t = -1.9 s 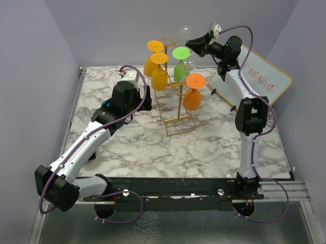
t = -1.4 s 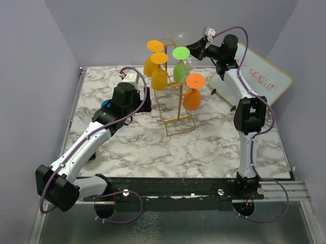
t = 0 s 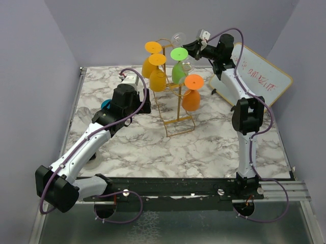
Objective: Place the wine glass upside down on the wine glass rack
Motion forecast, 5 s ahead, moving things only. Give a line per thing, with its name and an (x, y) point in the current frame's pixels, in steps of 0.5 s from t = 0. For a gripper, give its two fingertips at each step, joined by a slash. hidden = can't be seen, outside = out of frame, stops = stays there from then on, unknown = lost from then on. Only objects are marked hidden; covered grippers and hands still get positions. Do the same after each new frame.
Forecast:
blue wine glass: (111, 113) (111, 113) (111, 113) (111, 113) (111, 113) (111, 113) (111, 113) (111, 113) (113, 113) (116, 106) (117, 90)
robot's left gripper: (131, 102)/(149, 103) (130, 103)/(149, 104) (130, 104)/(149, 105) (130, 105)/(148, 106) (129, 104)/(148, 105) (126, 104)/(145, 105) (115, 102)/(133, 101) (110, 105)/(122, 103) (120, 110)/(121, 109) (124, 100)/(124, 100) (117, 87)/(117, 87)
robot's right gripper: (180, 49)/(180, 49) (179, 49)/(179, 49) (176, 50)/(176, 50) (175, 54)/(176, 51) (177, 58)/(179, 52) (185, 61)/(190, 53) (208, 59)/(214, 56) (219, 83)/(220, 83) (217, 110)/(219, 111) (223, 105)/(228, 107) (220, 93)/(224, 94)

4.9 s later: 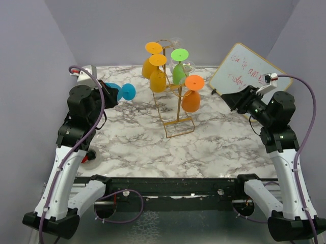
blue wine glass: (117, 92) (115, 86) (113, 71) (115, 69) (120, 72) (117, 71) (114, 71) (116, 74) (118, 75) (122, 84) (126, 96)
robot's left gripper: (117, 89)/(117, 89) (115, 84)/(115, 84) (109, 73)/(109, 73) (108, 75)/(108, 75) (112, 79)/(112, 79) (111, 81)/(111, 81) (112, 84)/(112, 84) (115, 91)/(115, 91) (107, 92)/(119, 95) (79, 96)/(99, 95) (118, 90)/(131, 94)
robot's right gripper: (223, 95)/(227, 96) (203, 89)/(208, 88) (156, 81)/(163, 79) (136, 72)/(143, 74) (134, 62)/(137, 65) (134, 54)/(136, 58) (129, 51)/(132, 55) (130, 54)/(130, 54) (132, 54)/(132, 54) (129, 64)/(129, 64) (126, 77)/(126, 77)

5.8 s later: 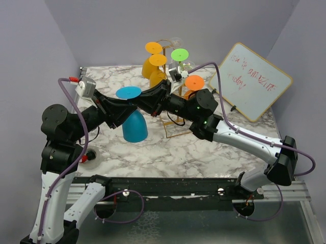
blue wine glass: (133, 116) (134, 118) (133, 117) (132, 110) (134, 100) (144, 90) (150, 85) (152, 85) (154, 87) (159, 88) (162, 87)
robot's left gripper: (134, 101)/(137, 105) (136, 104)/(140, 107) (137, 107)/(137, 107) (131, 100)/(131, 100) (136, 86)/(136, 86) (148, 79)/(148, 79) (155, 75)/(155, 76) (158, 77)/(159, 77) (160, 79)/(160, 79) (161, 78)/(164, 82) (150, 82)/(159, 90)
robot's right gripper: (128, 98)/(128, 98) (130, 98)/(130, 98) (130, 101)/(130, 101) (138, 107)/(140, 97) (172, 104)/(175, 93) (187, 104)/(193, 96) stops

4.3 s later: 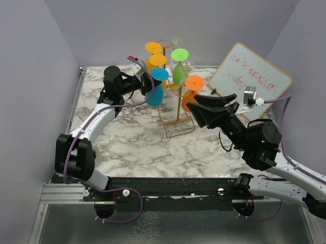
blue wine glass: (156, 88) (162, 87) stops
clear champagne flute: (89, 123) (89, 123) (89, 123) (89, 123) hidden (89, 123) (93, 122) (105, 114) (108, 101) (104, 92) (108, 84)
robot's left gripper: (161, 80)/(161, 80) (156, 79)/(162, 87) (135, 85)/(150, 92) (98, 100)/(111, 98) (84, 111)/(97, 106) (86, 111)/(92, 108) (93, 109)/(93, 109) (110, 105)/(110, 105) (105, 93)/(105, 93) (95, 90)/(95, 90) (97, 86)/(97, 86)
robot's right gripper: (188, 102)/(194, 95) (187, 104)/(193, 97) (188, 104)/(194, 98) (184, 105)/(191, 100) (176, 106)/(184, 102) (174, 107)/(181, 103) (174, 108)/(181, 103) (168, 109)/(176, 105) (147, 108)/(153, 107) (120, 98)/(126, 101) (120, 85)/(121, 93)

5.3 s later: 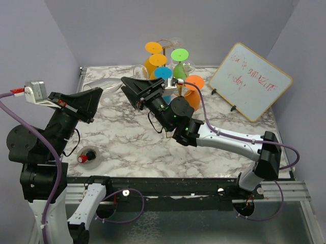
clear champagne flute: (114, 83) (117, 83) (122, 81) (125, 81) (132, 94) (138, 116) (138, 128) (138, 130) (139, 130) (139, 128) (140, 125)
robot's left gripper: (100, 87)/(100, 87) (103, 89)/(103, 89) (102, 89)/(105, 90) (84, 89)/(102, 89) (84, 91)/(107, 97) (126, 103)/(138, 117) (140, 118)/(143, 127) (145, 126)/(145, 129) (145, 125)/(146, 129) (145, 124)/(146, 127) (146, 120)/(147, 123)
robot's right gripper: (123, 78)/(122, 86) (129, 73)/(128, 78) (135, 68)/(134, 69) (136, 67)/(136, 67) (136, 73)/(136, 73) (137, 106)/(137, 104) (133, 121)/(133, 119) (133, 122)/(134, 120) (136, 116)/(137, 112) (138, 108)/(139, 107) (139, 108)/(139, 108)

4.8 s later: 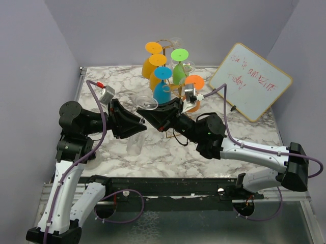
clear champagne flute: (140, 127) (140, 126) (138, 123) (135, 115) (140, 109) (152, 103) (158, 100) (160, 99) (163, 100) stops
robot's left gripper: (145, 120)/(147, 125) (146, 118)/(148, 122) (146, 119)/(146, 120) (138, 103)/(138, 104) (143, 103)/(143, 103) (161, 102)/(161, 102) (162, 96)/(162, 96) (165, 95)/(165, 96) (166, 97)/(167, 98) (160, 92)/(167, 102) (130, 98)/(148, 104)
robot's right gripper: (138, 108)/(138, 108) (137, 110)/(137, 109) (136, 112)/(137, 109) (157, 115)/(161, 106) (186, 103)/(193, 96) (196, 100)/(203, 94) (197, 100)/(204, 95) (197, 100)/(204, 95) (196, 101)/(203, 96) (196, 101)/(203, 97) (200, 108)/(211, 107)

